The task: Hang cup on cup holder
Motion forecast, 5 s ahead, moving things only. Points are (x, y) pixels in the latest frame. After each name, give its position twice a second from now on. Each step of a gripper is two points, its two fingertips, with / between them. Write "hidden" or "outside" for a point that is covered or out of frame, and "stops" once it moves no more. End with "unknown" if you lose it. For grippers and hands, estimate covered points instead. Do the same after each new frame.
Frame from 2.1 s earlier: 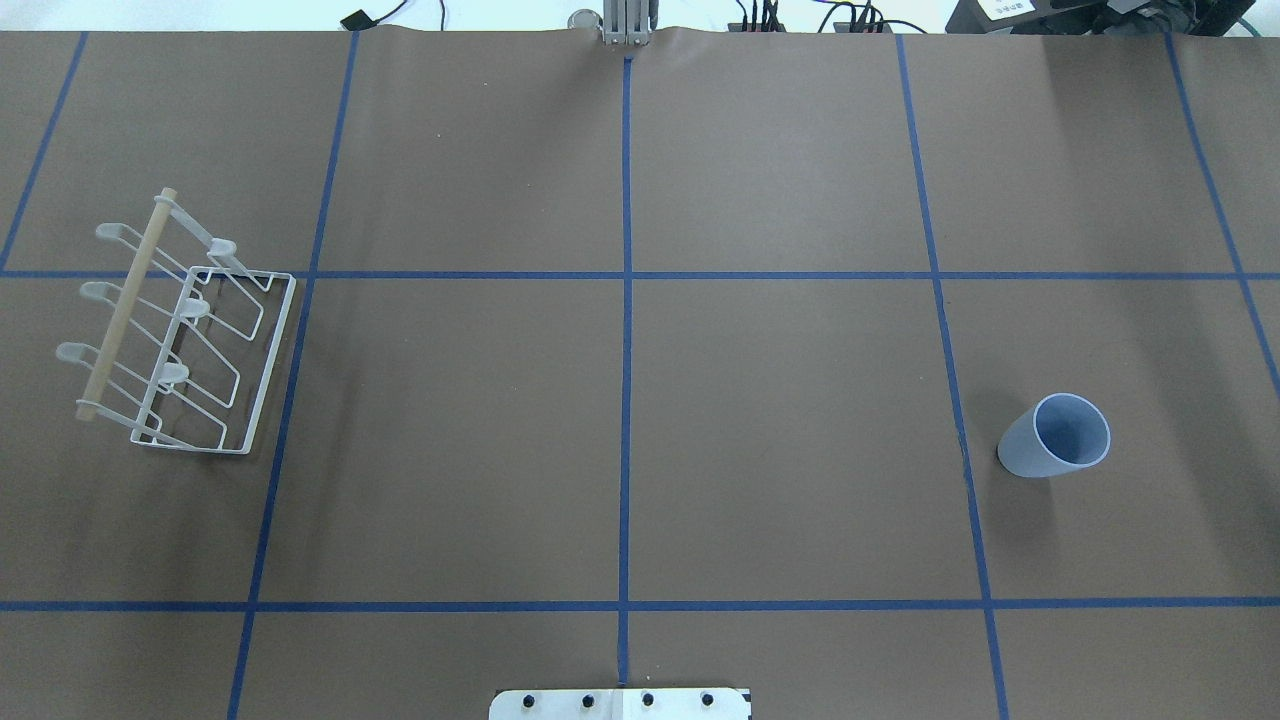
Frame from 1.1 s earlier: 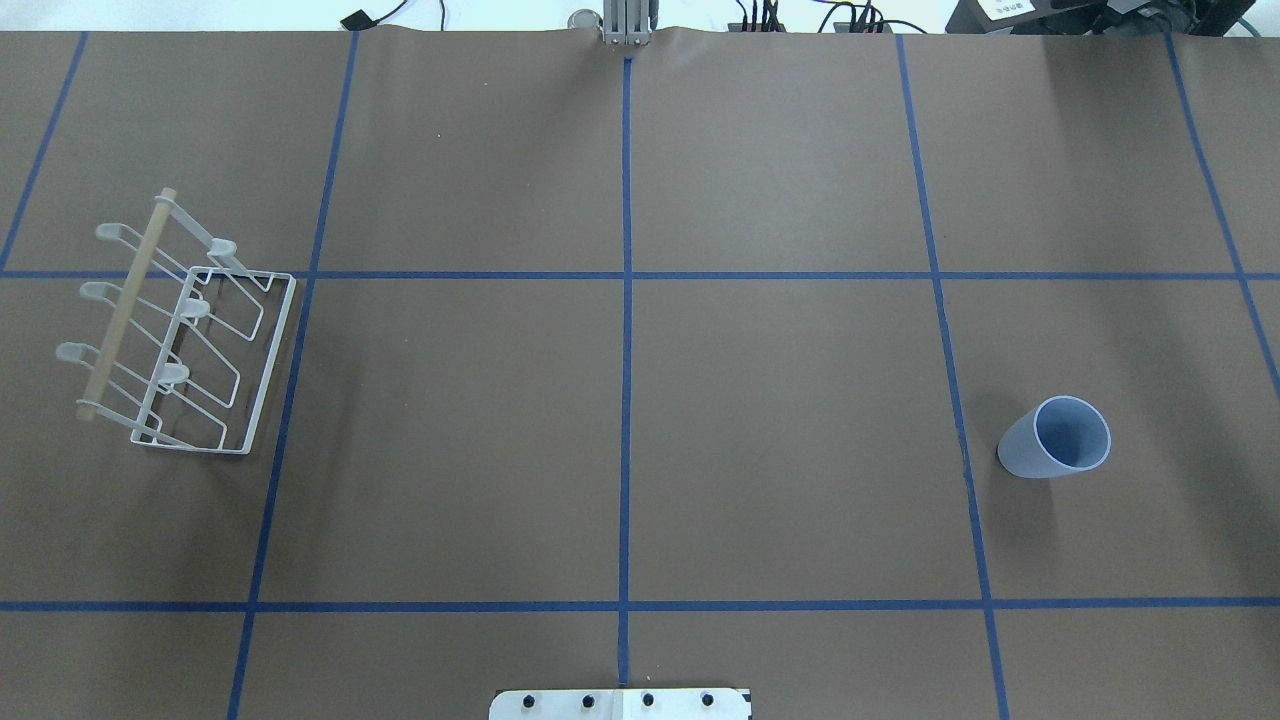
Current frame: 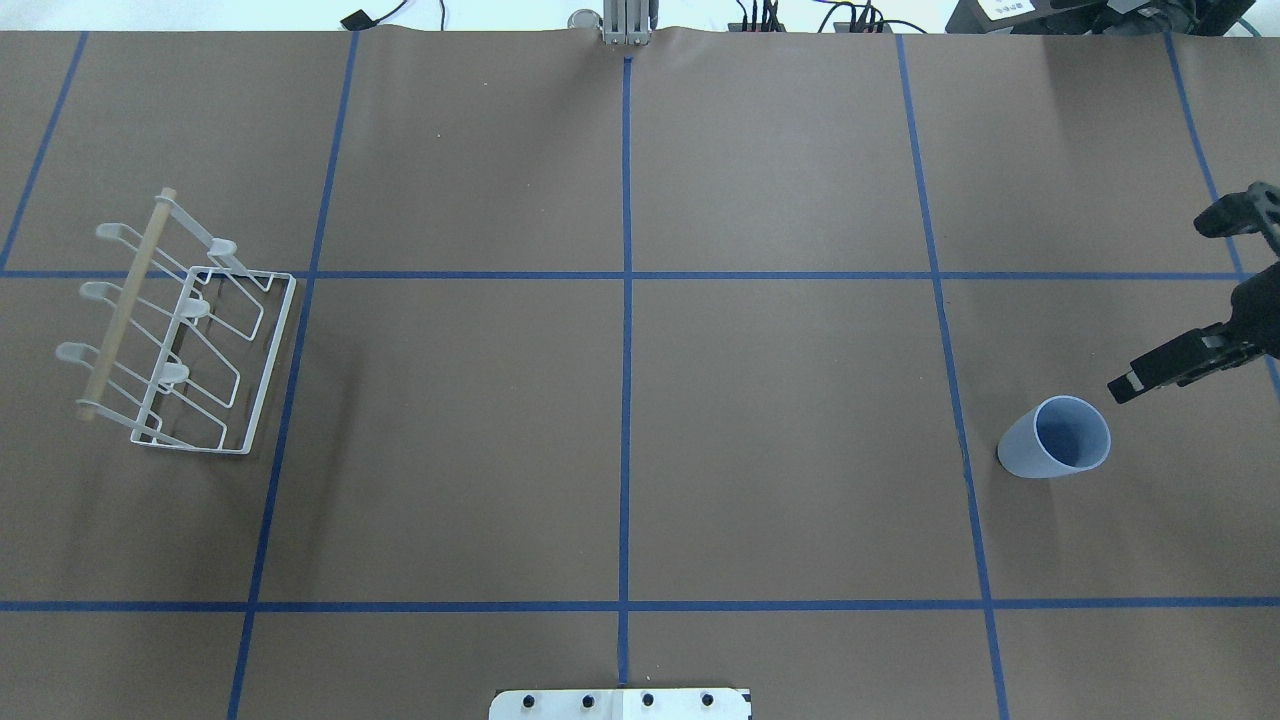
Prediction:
light blue cup: (1054, 436) (1054, 436) (1054, 436) (1054, 436) (1052, 438) (1051, 439) (1030, 427) (969, 386) (903, 334) (837, 282) (837, 295)
robot's left gripper: outside outside outside outside outside outside outside outside outside/(10, 185) (127, 187)/(172, 143) (284, 172)/(320, 103)
robot's right gripper: (1116, 392)/(1172, 376) (1083, 443)/(1139, 425) (1086, 437)/(1146, 419) (1084, 434)/(1145, 417) (1070, 438)/(1127, 422) (1073, 442)/(1102, 432) (1075, 431)/(1078, 430) (990, 374)/(992, 373) (903, 303)/(905, 304) (870, 294)/(872, 295) (871, 312)/(872, 314)

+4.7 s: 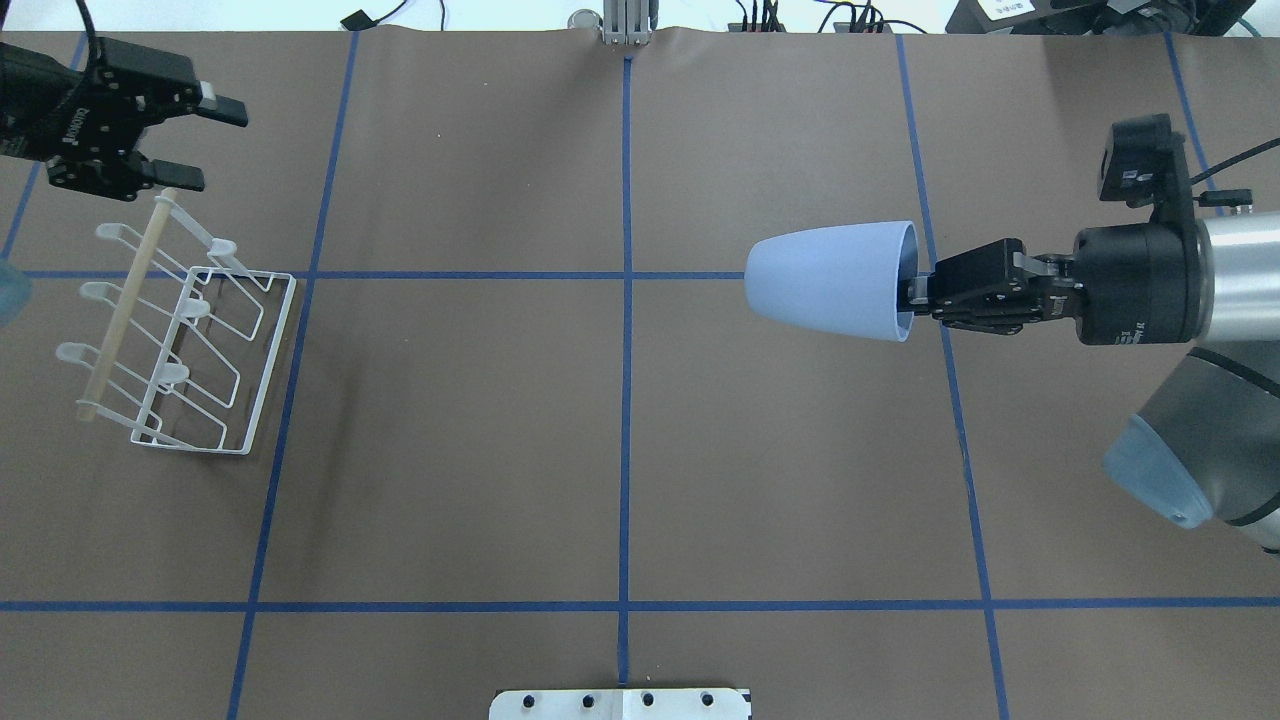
light blue cup: (834, 280) (834, 307) (804, 350) (788, 356) (771, 361) (757, 367) (753, 373) (748, 379) (756, 376) (765, 374) (761, 389)
robot's left gripper: (198, 179)/(238, 122) (332, 184)/(363, 113) (527, 269)/(542, 185) (594, 317)/(599, 215) (636, 372)/(644, 272) (656, 395)/(665, 293) (661, 404)/(670, 300) (668, 403)/(677, 303) (678, 397)/(687, 312) (680, 395)/(688, 315) (677, 399)/(684, 323)
robot's right gripper: (870, 300)/(871, 301) (868, 326)/(868, 327) (834, 362)/(833, 363) (815, 377)/(814, 378) (798, 381)/(797, 382) (787, 381)/(786, 382) (782, 388)/(781, 389) (779, 391)/(778, 392) (777, 391)/(777, 392) (772, 390)/(771, 392) (799, 375)/(780, 393)

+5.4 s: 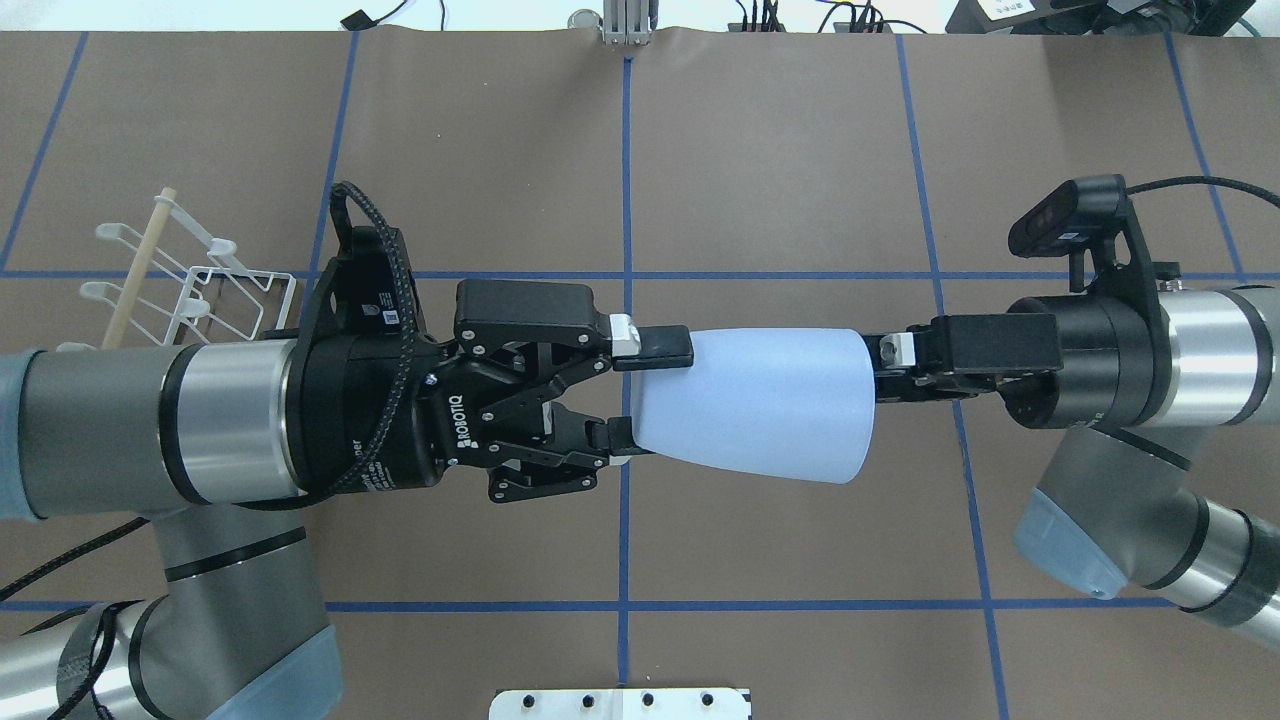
light blue cup: (756, 402) (732, 371) (675, 276) (573, 202) (420, 162) (266, 122) (188, 133) (181, 155) (192, 182) (205, 210) (210, 223)
robot's left gripper: (671, 419)/(680, 345) (651, 404)/(661, 331) (611, 300)/(622, 225) (507, 214)/(541, 160) (347, 147)/(396, 108) (209, 109)/(265, 82) (121, 107)/(188, 97) (116, 127)/(185, 124) (134, 149)/(203, 149) (153, 185)/(220, 187) (156, 194)/(222, 196)
robot's right gripper: (824, 357)/(802, 379) (892, 275)/(871, 306) (987, 205)/(982, 234) (1108, 127)/(1138, 145) (1206, 106)/(1266, 108) (1277, 130)/outside outside (1273, 188)/outside (1264, 196)/outside (1258, 200)/outside (1243, 208)/outside

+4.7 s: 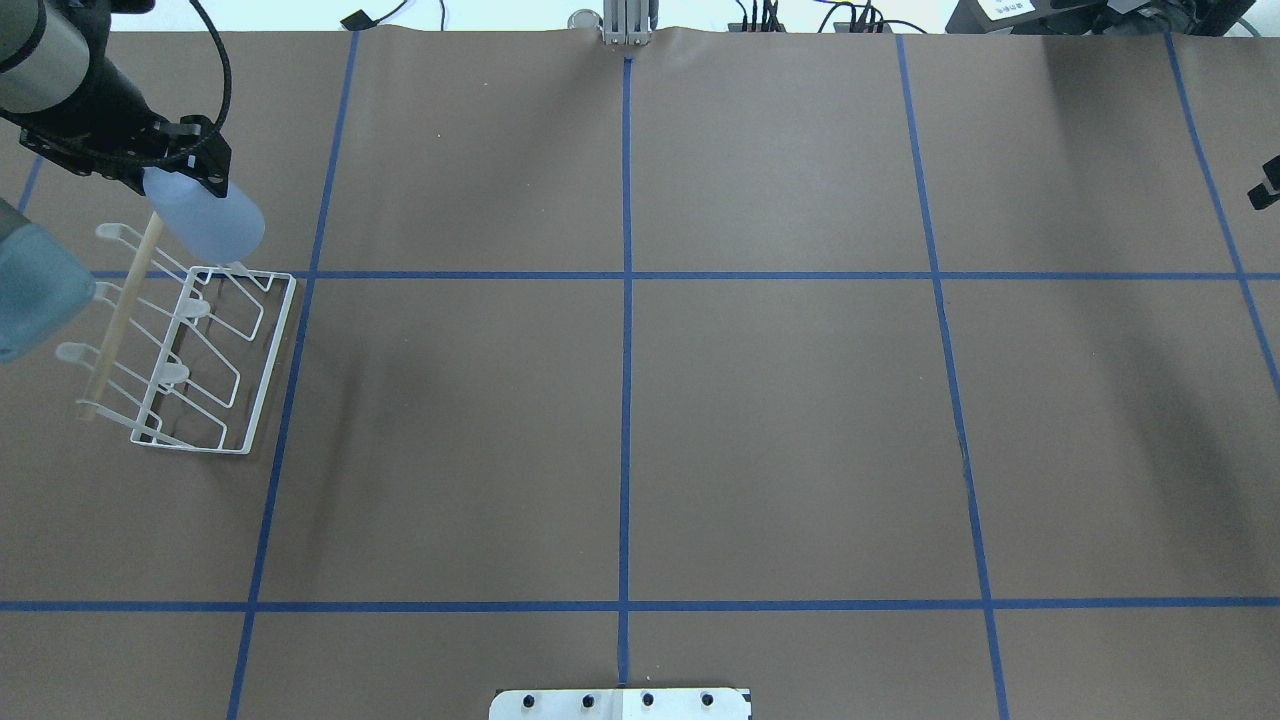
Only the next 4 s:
light blue cup: (204, 212) (215, 230) (232, 256) (249, 267) stops
robot's left gripper: (153, 187)/(220, 189) (165, 206)/(230, 208) (165, 217)/(236, 221) (107, 181)/(200, 188) outside/(6, 159) outside outside outside outside
robot's right gripper: (1255, 202)/outside (1235, 212)/outside (1223, 220)/outside (1244, 253)/outside (1265, 251)/outside outside outside outside outside

